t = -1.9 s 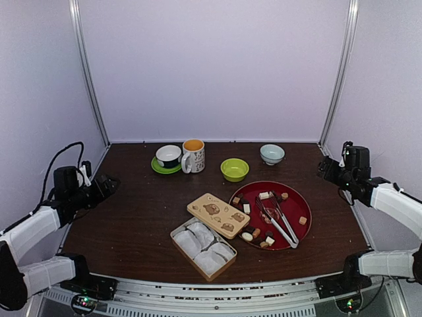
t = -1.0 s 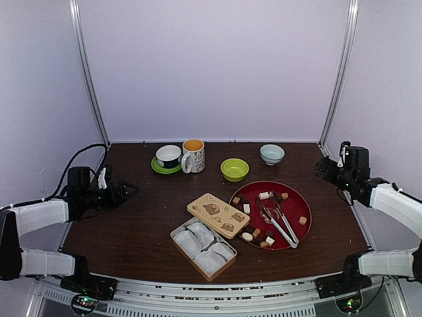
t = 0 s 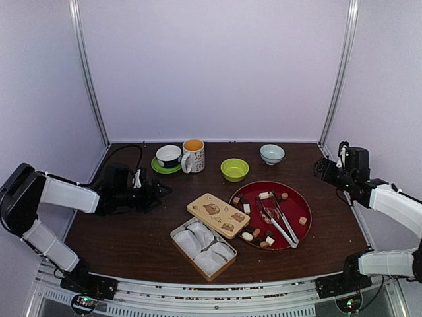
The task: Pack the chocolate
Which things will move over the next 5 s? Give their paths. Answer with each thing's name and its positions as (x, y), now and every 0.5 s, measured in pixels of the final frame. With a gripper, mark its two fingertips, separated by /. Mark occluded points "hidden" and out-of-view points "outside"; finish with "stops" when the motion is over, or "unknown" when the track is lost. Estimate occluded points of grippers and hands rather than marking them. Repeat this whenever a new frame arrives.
bear-print tin lid: (218, 215) (218, 215) (218, 215) (219, 215) (220, 213) (221, 201) (192, 184) (149, 184) (145, 204) (150, 217) (155, 221)
robot's left gripper: (162, 202)/(172, 190) (185, 209)/(191, 201) (188, 206)/(192, 200) (190, 208)/(193, 204) (192, 202)/(194, 200) (192, 186)/(193, 184) (165, 169)/(166, 167) (121, 170)/(122, 168) (118, 188)/(119, 186) (124, 202)/(125, 200) (127, 208)/(130, 205)

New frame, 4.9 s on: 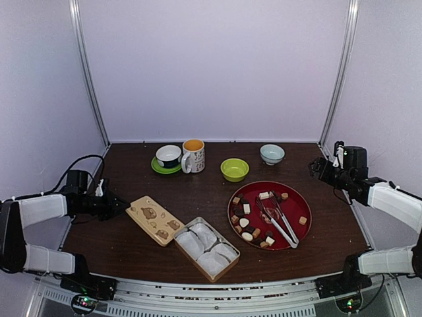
bear-print tin lid: (155, 221) (157, 223) (148, 205) (134, 194) (116, 197) (124, 207) (130, 215) stops
robot's left gripper: (127, 207)/(129, 205) (131, 210)/(132, 208) (124, 196)/(126, 194) (111, 165)/(114, 164) (118, 175)/(121, 177) (139, 186)/(143, 188) (159, 197)/(166, 200) (157, 196)/(166, 199) (170, 238)/(173, 239) (177, 255)/(178, 255) (188, 235)/(188, 235)
robot's right gripper: (309, 164)/(328, 173) (309, 163)/(328, 172) (309, 164)/(328, 172) (309, 163)/(328, 171) (309, 162)/(328, 170) (309, 162)/(328, 170) (310, 161)/(329, 169) (293, 169)/(312, 174) (247, 211)/(261, 205) (240, 238)/(240, 238) (235, 244)/(235, 244)

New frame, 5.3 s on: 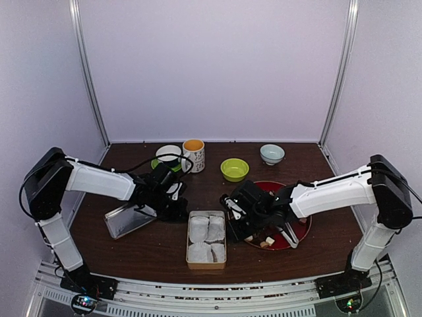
tin box with paper cups: (207, 240) (207, 240) (207, 240) (207, 240) (210, 238) (213, 227) (214, 223) stops
robot's left gripper: (189, 219)/(189, 219) (180, 205)/(180, 205) (177, 223)/(185, 223) (185, 236)/(192, 235) (191, 238)/(193, 238) (196, 222)/(199, 221) (183, 202)/(199, 201) (156, 186)/(177, 188) (127, 187)/(148, 188) (106, 170)/(127, 172) (89, 164)/(113, 166)
robot's right gripper: (228, 234)/(229, 234) (240, 210)/(241, 210) (244, 218)/(253, 216) (225, 238)/(235, 236) (225, 236)/(228, 236) (226, 219)/(231, 219) (225, 195)/(243, 193) (256, 190)/(277, 187) (274, 216)/(296, 210) (276, 227)/(293, 222) (278, 227)/(286, 224)

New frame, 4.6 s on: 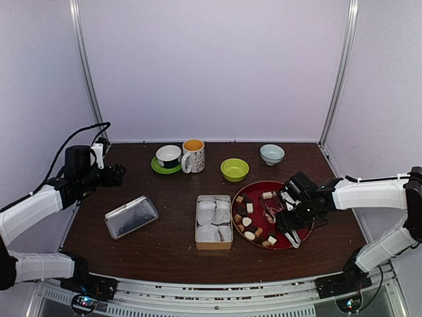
white-handled metal tongs: (281, 220) (283, 218) (284, 218) (284, 220) (284, 218) (285, 218) (282, 220) (281, 216) (279, 211) (276, 208) (276, 205)
white rectangular chocolate: (267, 195) (267, 195) (267, 195) (267, 195) (267, 195) (267, 195) (267, 195) (267, 194) (267, 193) (265, 192) (262, 188)
robot's left gripper: (103, 168)/(124, 169) (87, 164)/(110, 165) (85, 169)/(108, 171) (88, 168)/(110, 170) stops
robot's right gripper: (276, 228)/(292, 223) (278, 226)/(286, 224) (282, 222)/(290, 220) (279, 227)/(287, 224) (279, 225)/(287, 223) (280, 224)/(289, 222) (277, 227)/(287, 225) (276, 220)/(287, 219) (275, 215)/(286, 213) (273, 214)/(283, 211) (274, 209)/(282, 206)

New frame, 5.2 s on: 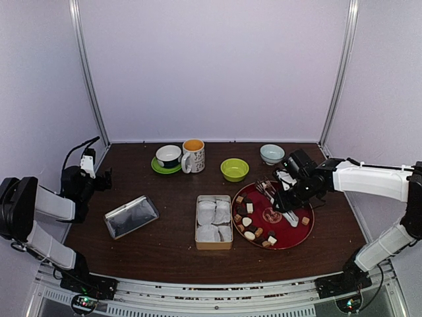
white-handled metal tongs: (277, 203) (269, 207) (255, 210) (246, 216) (244, 217) (250, 207) (272, 208) (288, 210) (295, 212) (293, 214) (291, 211)
white rectangular chocolate: (261, 186) (250, 190) (233, 193) (222, 202) (221, 214) stops
robot's right gripper: (274, 208)/(282, 206) (266, 214)/(274, 210) (255, 218)/(263, 214) (244, 225)/(252, 220) (242, 226)/(252, 219) (245, 215)/(256, 208) (269, 216)/(279, 212) (284, 216)/(296, 214) (292, 219)/(303, 219) (290, 220)/(300, 219) (288, 216)/(296, 216)

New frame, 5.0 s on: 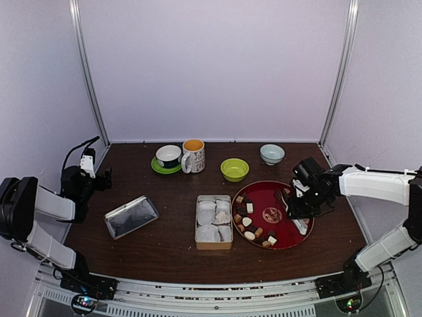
white-handled metal tongs: (291, 211) (280, 207) (255, 210) (240, 213) (229, 214) (237, 201) (271, 198) (292, 206) (294, 208) (293, 204) (290, 205)
dark round chocolate: (280, 196) (263, 190) (232, 194) (217, 200) (206, 209) stops
robot's right gripper: (288, 216)/(296, 216) (283, 210)/(290, 209) (239, 221)/(245, 219) (227, 222)/(233, 220) (226, 222)/(234, 218) (230, 210)/(240, 206) (264, 201)/(274, 199) (289, 213)/(299, 213) (291, 214)/(301, 213) (287, 209)/(297, 208) (285, 209)/(295, 207)

